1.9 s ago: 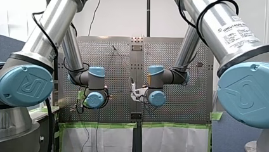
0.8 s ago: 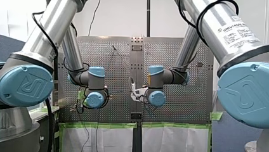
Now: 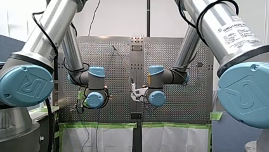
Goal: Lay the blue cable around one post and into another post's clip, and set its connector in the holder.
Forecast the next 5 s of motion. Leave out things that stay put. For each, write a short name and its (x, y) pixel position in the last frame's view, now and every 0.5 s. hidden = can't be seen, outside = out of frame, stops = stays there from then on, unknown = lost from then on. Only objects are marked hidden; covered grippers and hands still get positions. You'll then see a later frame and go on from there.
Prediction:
robot's left gripper: (106, 93) (106, 93) (106, 93) (106, 93) (106, 93) (106, 93) (105, 93) (105, 93) (104, 100) (102, 105) (104, 100)
robot's right gripper: (146, 90) (146, 90) (146, 90) (146, 90) (146, 90) (146, 90) (146, 90) (146, 90) (146, 94) (147, 98) (146, 89)

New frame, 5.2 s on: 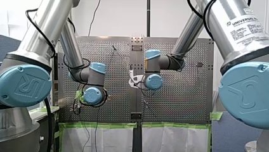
blue cable: (97, 121) (104, 107) (107, 97) (104, 87) (96, 80) (92, 81) (98, 84) (98, 86) (94, 87) (97, 85) (99, 84)
robot's left gripper: (104, 95) (107, 79) (107, 62) (103, 45) (98, 30) (96, 37) (100, 40) (100, 45) (99, 50) (99, 54) (99, 54)
robot's right gripper: (144, 81) (143, 60) (140, 44) (139, 37) (138, 31) (137, 30) (141, 34) (147, 41) (154, 52) (161, 59) (166, 65)

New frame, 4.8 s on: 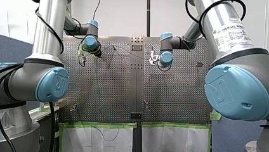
blue cable: (98, 84) (100, 84) (102, 85) (114, 84) (121, 84) (124, 85) (126, 87) (126, 87) (126, 87) (126, 86) (126, 84)
robot's right gripper: (164, 62) (168, 75) (173, 95) (184, 107) (185, 116) (179, 110) (181, 119) (181, 129) (183, 132) (180, 121) (179, 108)

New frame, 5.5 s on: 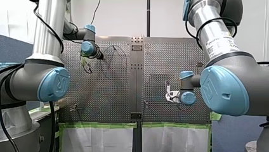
blue cable: (125, 81) (125, 82) (125, 82) (125, 82) (125, 82) (125, 81) (126, 82) (125, 84) (125, 86) (125, 88) (126, 89)
robot's left gripper: (102, 56) (102, 53) (105, 54) (106, 51) (104, 50) (104, 49) (104, 48) (106, 62) (110, 77) (120, 77) (128, 87)
robot's right gripper: (179, 95) (179, 95) (179, 95) (179, 95) (179, 95) (179, 95) (180, 96) (179, 100) (177, 100) stops

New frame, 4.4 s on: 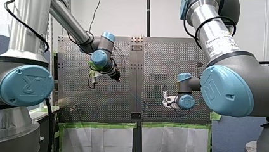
robot's left gripper: (118, 76) (126, 85) (133, 94) (138, 100) (142, 107) (137, 119) (135, 118) (139, 114) (140, 111) (145, 107) (139, 108)
robot's right gripper: (177, 101) (176, 100) (173, 103) (172, 104) (171, 102) (170, 98) (171, 103) (170, 104) (169, 104) (169, 105) (168, 103)

